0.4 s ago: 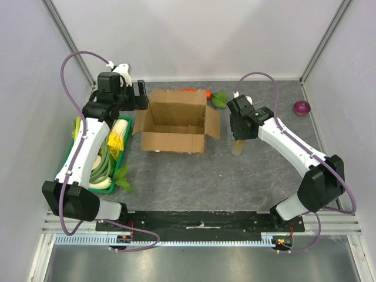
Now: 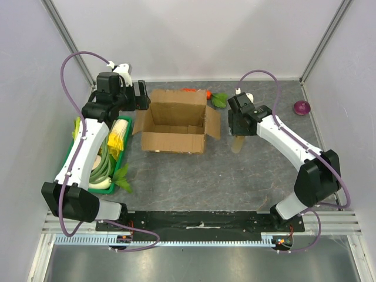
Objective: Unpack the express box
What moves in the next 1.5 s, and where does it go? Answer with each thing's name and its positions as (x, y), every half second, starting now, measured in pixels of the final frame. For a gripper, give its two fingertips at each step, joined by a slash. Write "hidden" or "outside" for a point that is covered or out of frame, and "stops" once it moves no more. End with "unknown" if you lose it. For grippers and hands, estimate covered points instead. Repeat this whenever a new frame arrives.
robot's left gripper: (130, 101)/(149, 101) (129, 103)/(149, 101) (139, 131)/(154, 132) (120, 164)/(137, 162)
robot's right gripper: (234, 134)/(248, 133) (231, 125)/(251, 125) (250, 117)/(273, 120) (297, 136)/(324, 142)

